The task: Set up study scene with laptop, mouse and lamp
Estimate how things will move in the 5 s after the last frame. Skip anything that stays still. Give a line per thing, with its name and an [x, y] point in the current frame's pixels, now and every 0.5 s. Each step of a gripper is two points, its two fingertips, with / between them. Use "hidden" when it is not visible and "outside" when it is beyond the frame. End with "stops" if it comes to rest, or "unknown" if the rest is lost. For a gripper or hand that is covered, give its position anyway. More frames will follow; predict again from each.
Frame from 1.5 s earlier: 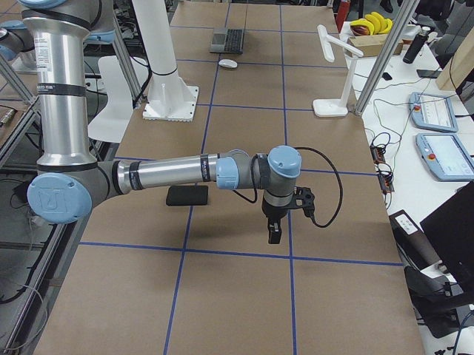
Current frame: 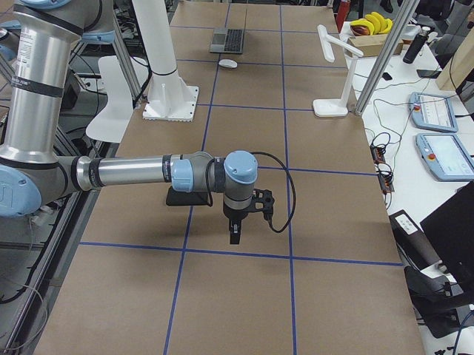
grey laptop: [232, 38] [232, 38] [232, 38] [231, 38] [231, 37] [234, 38] [241, 40] [248, 43] [257, 51] [266, 61] [273, 70]
robot's left gripper: outside/[260, 2] [243, 5]/[256, 8] [241, 12]/[254, 15] [239, 17]/[252, 20] [242, 20]/[248, 21] [245, 22]/[246, 22] [249, 21]/[249, 21] [261, 15]/[262, 15] [275, 13]/[276, 13] [281, 23]/[282, 24] [288, 38]/[289, 38]
robot's right gripper: [234, 217]/[234, 242] [230, 215]/[230, 240] [228, 217]/[228, 241] [228, 216]/[228, 240] [228, 214]/[228, 239] [226, 215]/[226, 239] [225, 216]/[225, 240] [225, 217]/[224, 242] [223, 218]/[223, 243] stops

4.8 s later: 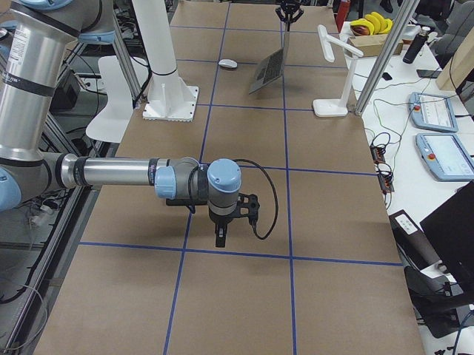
grey laptop: [273, 68] [275, 75] [278, 82] [281, 89] [283, 89] stops
robot's left gripper: [287, 32]/[288, 32] [290, 50]/[291, 50] [291, 62]/[292, 62] [297, 69]/[298, 69] [299, 72]/[300, 72] [300, 69]/[305, 69] [286, 53]/[301, 53] [272, 29]/[285, 31] [263, 18]/[270, 22] [261, 14]/[265, 18] [259, 13]/[261, 17]
robot's right gripper: [222, 219]/[221, 243] [219, 219]/[218, 244] [219, 219]/[218, 243] [219, 219]/[217, 244] [218, 219]/[216, 244] [218, 219]/[216, 244] [219, 220]/[217, 244] [222, 223]/[219, 248] [220, 220]/[213, 244] [209, 211]/[202, 234] [196, 202]/[191, 224]

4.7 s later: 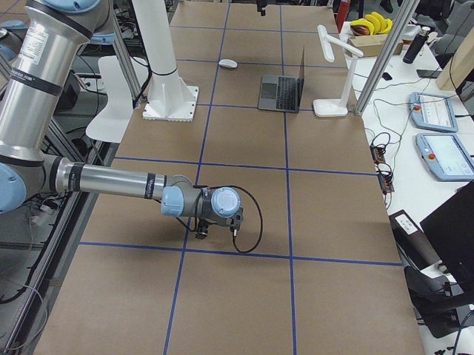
black mouse pad: [187, 195] [187, 195] [187, 195] [187, 195] [187, 195] [187, 194] [191, 189] [212, 175] [234, 161] [247, 147] [257, 133]
robot's left gripper: [260, 14]/[264, 18] [258, 13]/[260, 17] [257, 11]/[259, 15] [257, 11]/[258, 14] [255, 11]/[257, 14] [255, 11]/[256, 14] [255, 11]/[256, 14] [253, 9]/[254, 12] [254, 6]/[254, 8] [256, 2]/[255, 5] [257, 0]/[256, 4]
robot's right gripper: [203, 208]/[198, 231] [193, 198]/[189, 220] [193, 189]/[190, 210] [190, 190]/[188, 211] [188, 187]/[187, 208] [188, 187]/[187, 204] [187, 192]/[187, 193] [198, 180]/[198, 181] [229, 159]/[229, 160] [249, 140]/[249, 140] [260, 122]/[260, 122]

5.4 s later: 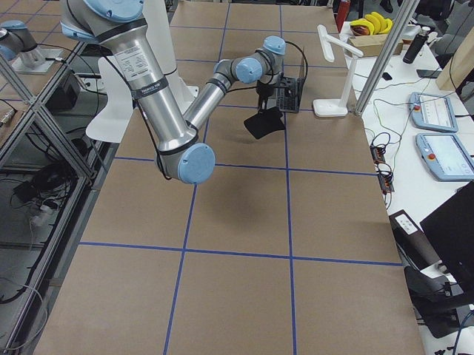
robot's left gripper: outside/[256, 3] outside/[256, 2] outside/[256, 2] outside/[256, 2] [260, 3]/[260, 8] [257, 22]/[257, 29] [254, 37]/[251, 45] [245, 48]/[241, 56] [237, 55]/[233, 63] [233, 58]/[229, 66] [230, 61]/[226, 68]
robot's right gripper: [259, 116]/[259, 116] [261, 107]/[261, 107] [263, 104]/[263, 104] [266, 100]/[266, 107] [265, 112]/[265, 124] [265, 141]/[266, 154] [262, 165]/[266, 179] [253, 186]/[261, 201] [247, 199]/[257, 215] [243, 206]/[254, 224] [242, 208]/[254, 227]

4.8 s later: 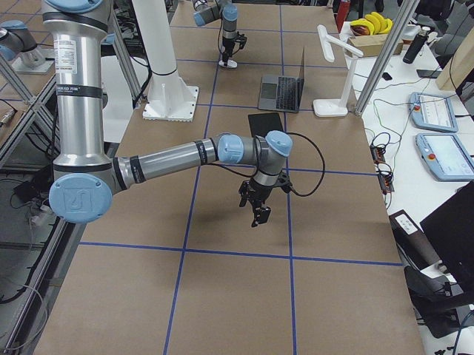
white computer mouse: [228, 64] [229, 63] [230, 63] [233, 63] [244, 69] [255, 83] [264, 97] [265, 106] [266, 115] [267, 118] [267, 119]
robot's left gripper: [231, 59]/[227, 68] [229, 62]/[226, 68] [228, 62]/[225, 67] [235, 62]/[232, 67] [243, 67]/[242, 73] [252, 80]/[252, 87] [265, 99]/[267, 106] [269, 111]/[271, 118] [266, 116]/[268, 123] [264, 116]/[266, 124] [261, 101]/[263, 111]
robot's right gripper: [242, 208]/[254, 226] [242, 209]/[254, 227] [243, 208]/[254, 227] [244, 210]/[255, 230] [245, 221]/[255, 242] [246, 217]/[256, 239] [246, 215]/[255, 237] [247, 212]/[256, 234] [247, 211]/[256, 233] stops

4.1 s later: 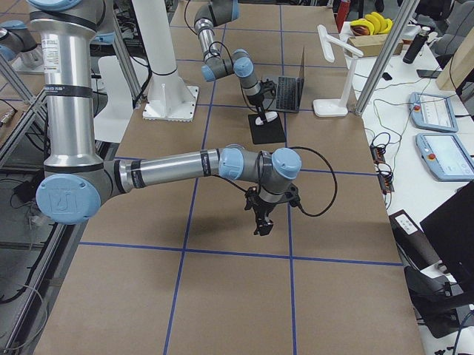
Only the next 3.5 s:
robot's left gripper: [265, 116]/[267, 123] [264, 116]/[266, 123] [259, 87]/[260, 96] [257, 42]/[256, 51] [265, 18]/[263, 28] [271, 3]/[269, 12] [275, 0]/[273, 9] outside
robot's right gripper: [247, 211]/[256, 233] [248, 211]/[256, 233] [253, 207]/[261, 230] [267, 201]/[271, 223] [275, 204]/[278, 227] [275, 213]/[278, 237] [271, 219]/[273, 243] [269, 221]/[271, 245]

